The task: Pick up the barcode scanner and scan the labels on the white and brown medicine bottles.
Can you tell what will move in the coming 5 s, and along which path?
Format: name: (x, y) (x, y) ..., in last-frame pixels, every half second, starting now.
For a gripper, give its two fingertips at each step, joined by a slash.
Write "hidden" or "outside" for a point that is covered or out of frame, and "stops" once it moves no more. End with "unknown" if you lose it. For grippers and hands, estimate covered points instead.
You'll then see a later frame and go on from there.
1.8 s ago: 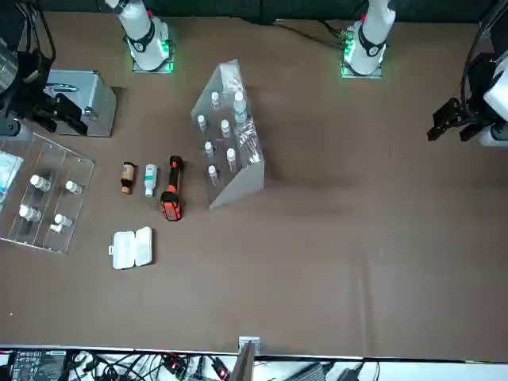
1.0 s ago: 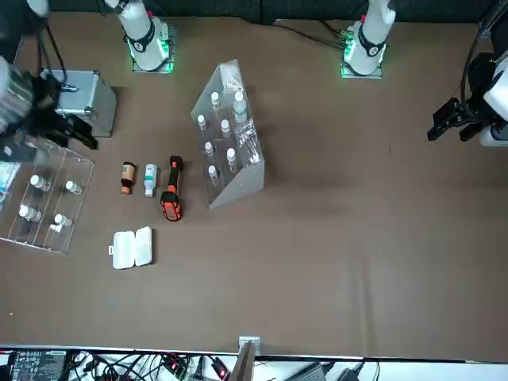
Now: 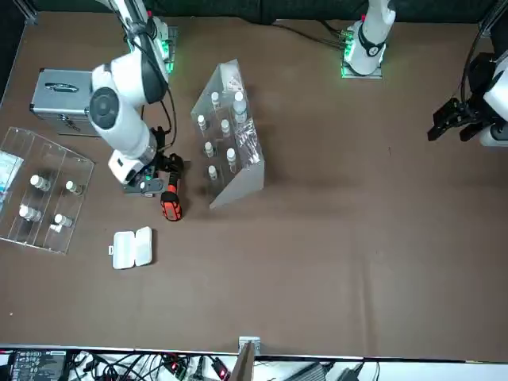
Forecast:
left gripper: (183, 171)/(161, 173) (184, 174)/(164, 174) (183, 174)/(164, 173) (182, 177)/(165, 176) (181, 179)/(166, 179) stops

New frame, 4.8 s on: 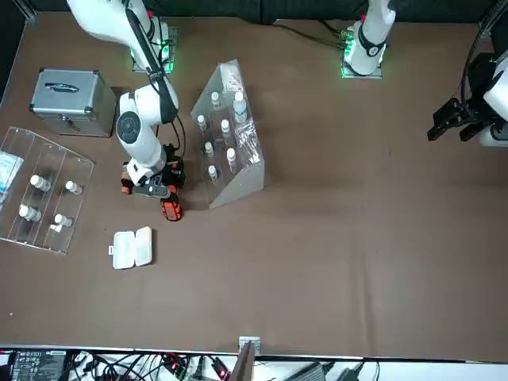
orange and black barcode scanner: (172, 191) (172, 191) (171, 191) (165, 182) (150, 165) (141, 155) (142, 150) (142, 147) stops
left gripper: (179, 182)/(169, 180) (178, 182)/(168, 180) (177, 182)/(168, 180) (172, 173)/(162, 172) (156, 158)/(146, 157) (148, 150)/(138, 149) (148, 146)/(138, 144) (148, 143)/(138, 141) (148, 142)/(138, 140) stops

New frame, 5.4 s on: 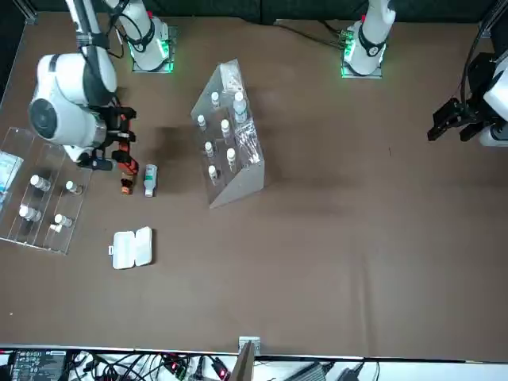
orange and black barcode scanner: (125, 144) (110, 144) (110, 144) (109, 145) (109, 146) (110, 146) (110, 145) (113, 148) (130, 157) (156, 168) (171, 177)
left gripper: (131, 138)/(120, 137) (117, 139)/(106, 137) (116, 140)/(105, 138) (116, 140)/(105, 139) (115, 141)/(104, 140) (115, 141)/(104, 140) (116, 141)/(105, 140) (118, 143)/(107, 142) (135, 151)/(124, 150) (161, 161)/(151, 160) (175, 168)/(165, 168)

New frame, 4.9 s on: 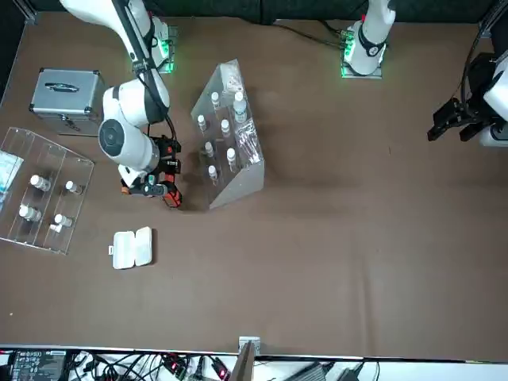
left gripper: (175, 168)/(165, 167) (175, 169)/(165, 169) (175, 171)/(165, 170) (176, 173)/(167, 172) (178, 172)/(168, 171) (177, 172)/(167, 172) (177, 172)/(167, 172) (179, 172)/(166, 172) (182, 173)/(165, 173) (179, 175)/(159, 175) (159, 179)/(137, 179)

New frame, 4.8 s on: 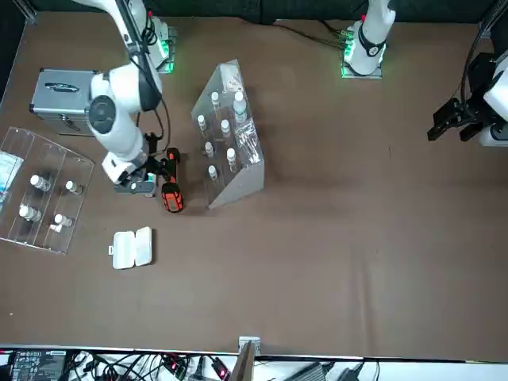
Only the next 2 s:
left gripper: (171, 176)/(151, 177) (135, 183)/(109, 183) (114, 169)/(86, 169) (94, 154)/(63, 155) (80, 144)/(48, 145)

